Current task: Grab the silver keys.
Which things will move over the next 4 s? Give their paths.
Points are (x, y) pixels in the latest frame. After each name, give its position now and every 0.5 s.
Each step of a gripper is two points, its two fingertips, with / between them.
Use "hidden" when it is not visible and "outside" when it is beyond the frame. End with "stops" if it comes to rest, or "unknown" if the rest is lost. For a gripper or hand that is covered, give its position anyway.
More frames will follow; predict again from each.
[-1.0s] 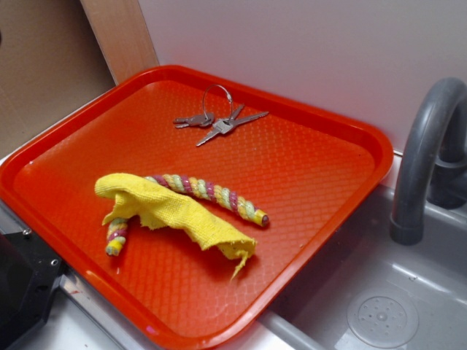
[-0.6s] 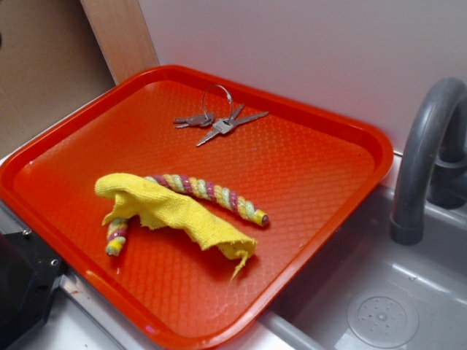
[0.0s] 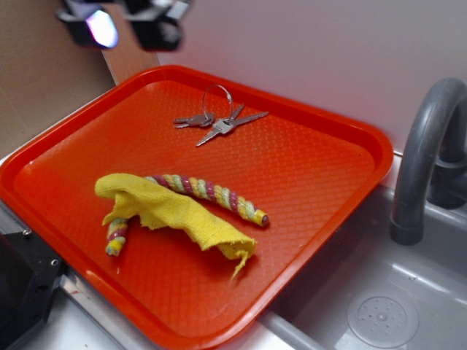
robot's right gripper: (110, 49)/(159, 52) (184, 61)/(237, 63) (148, 70)/(199, 51) (157, 82)/(204, 58) (194, 100)/(241, 81) (205, 108)/(251, 92) (219, 106)/(240, 99) (222, 111)/(235, 107) (208, 95)/(222, 91)

